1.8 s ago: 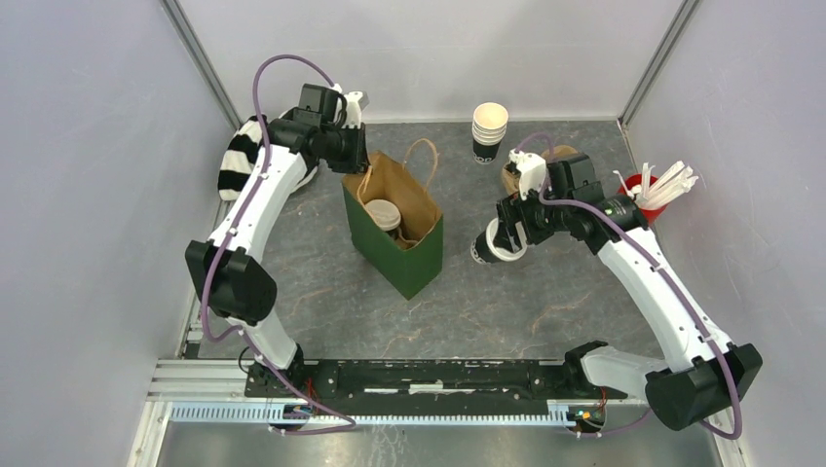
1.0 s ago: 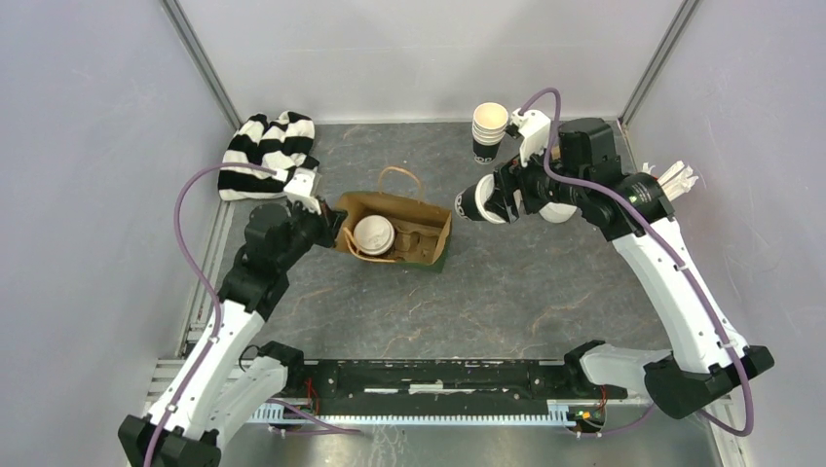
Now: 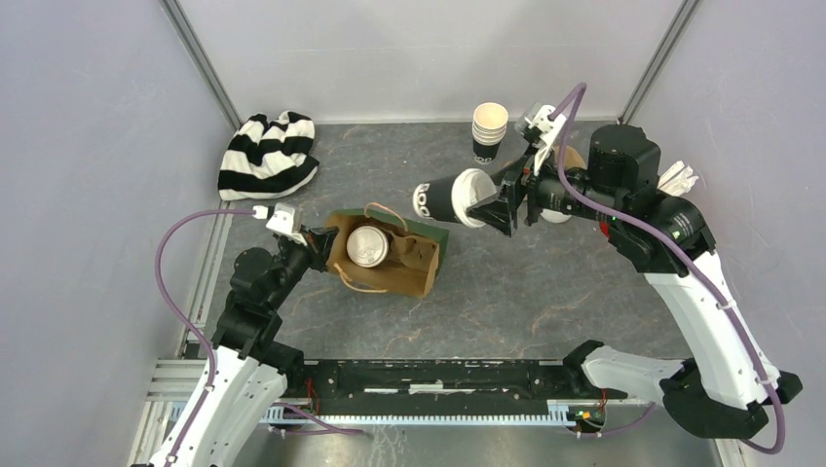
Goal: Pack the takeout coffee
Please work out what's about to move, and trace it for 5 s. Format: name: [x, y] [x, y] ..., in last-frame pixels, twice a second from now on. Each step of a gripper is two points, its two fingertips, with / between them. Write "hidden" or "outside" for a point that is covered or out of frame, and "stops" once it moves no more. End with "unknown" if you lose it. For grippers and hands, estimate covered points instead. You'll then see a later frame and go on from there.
green paper bag: [386, 252] [386, 252] [386, 252] [383, 251] [382, 250] [385, 250] [389, 249] [393, 247] [396, 244] [399, 241] [402, 237]
black coffee cup with white lid: [453, 199] [363, 232] [384, 255] hidden hidden hidden hidden hidden hidden hidden hidden
robot's left gripper: [336, 226]/[336, 226] [337, 229]/[337, 229] [336, 231]/[336, 231] [333, 231]/[333, 231] [334, 233]/[334, 233] [340, 236]/[340, 236] [350, 233]/[350, 233] [349, 239]/[349, 239] [349, 228]/[349, 228] [354, 232]/[354, 232] [358, 236]/[358, 236]
robot's right gripper: [468, 207]/[486, 179] [383, 237]/[395, 202] [389, 268]/[404, 231] [395, 267]/[404, 232] [402, 278]/[404, 245] [409, 264]/[414, 233] [409, 257]/[414, 226] [414, 252]/[420, 221] [415, 251]/[421, 220] [426, 245]/[432, 216] [424, 237]/[430, 208]

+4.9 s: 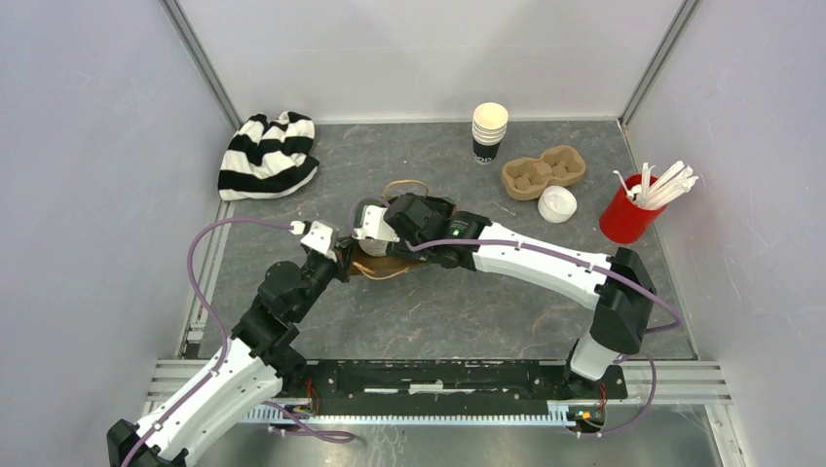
green paper bag: [401, 237] [403, 234] [403, 232] [403, 232] [403, 231] [401, 240] [399, 249] [395, 252] [400, 257] [404, 259] [408, 253]
white-lidded coffee cup: [376, 241] [376, 241] [376, 241] [376, 242] [376, 243] [375, 250] [374, 257] [371, 261] [375, 263] [379, 264] [383, 258]
robot's left gripper: [357, 236]/[357, 236] [360, 239]/[360, 239] [361, 239]/[361, 239] [362, 241]/[362, 241] [362, 240]/[362, 240] [370, 244]/[370, 244] [365, 252]/[365, 252] [355, 243]/[355, 243] stops
robot's right gripper: [424, 237]/[430, 208] [418, 233]/[424, 204] [410, 232]/[416, 203] [413, 232]/[420, 204] [414, 231]/[420, 203] [412, 249]/[418, 220] [418, 274]/[423, 245] [409, 269]/[414, 239] [403, 278]/[413, 241] [408, 271]/[424, 233] [393, 212]/[423, 173]

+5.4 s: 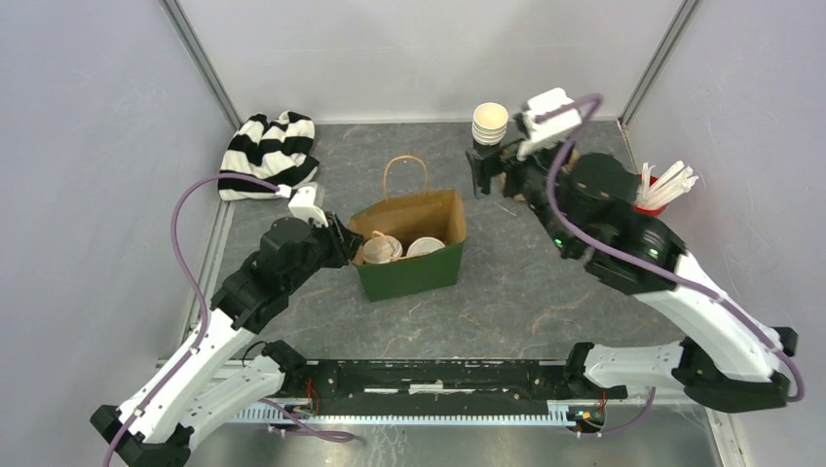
white wrapped straw: [644, 192] [644, 192] hidden hidden hidden hidden [481, 178] [454, 196] [431, 217] [431, 226] [431, 231]
robot's left gripper: [353, 236]/[362, 236] [326, 219]/[362, 216] [310, 216]/[344, 222] [318, 214]/[355, 223] [307, 213]/[346, 222] [280, 211]/[321, 220] [287, 225]/[323, 234] [288, 227]/[321, 233] [288, 225]/[321, 230] [290, 225]/[323, 230] [315, 196]/[354, 208]
robot's right gripper: [467, 148]/[518, 125] [505, 150]/[548, 141] [599, 171]/[633, 171] [598, 167]/[627, 162] [614, 175]/[622, 173] [619, 147]/[619, 147] [561, 143]/[561, 143] [467, 172]/[467, 172] [422, 197]/[422, 197] [420, 174]/[444, 156] [608, 139]/[634, 147]

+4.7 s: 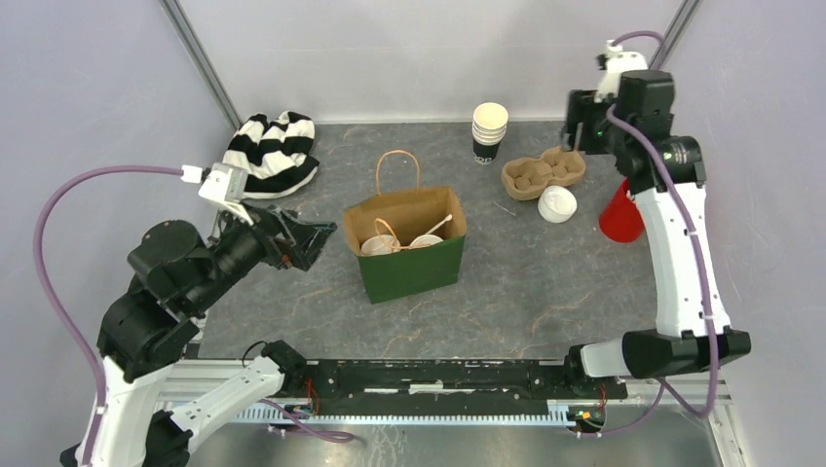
white wrapped straw: hidden [644, 190] [644, 190] [644, 189] [643, 188] [640, 181] [574, 130] [501, 169] hidden hidden hidden
robot's left gripper: [300, 211]/[336, 221] [323, 193]/[363, 207] [325, 195]/[365, 210] [326, 195]/[365, 210] [318, 194]/[358, 209] [288, 184]/[331, 202] [276, 197]/[312, 213] [273, 221]/[304, 233] [280, 224]/[309, 233] [279, 222]/[309, 231] [258, 205]/[286, 214]
robot's right gripper: [564, 132]/[597, 131] [627, 139]/[651, 148] [628, 156]/[648, 163] [626, 163]/[648, 170] [641, 166]/[645, 166] [645, 148]/[645, 148] [612, 106]/[612, 106] [541, 145]/[541, 145] [459, 181]/[459, 181] [406, 202]/[431, 187] [555, 171]/[595, 153]

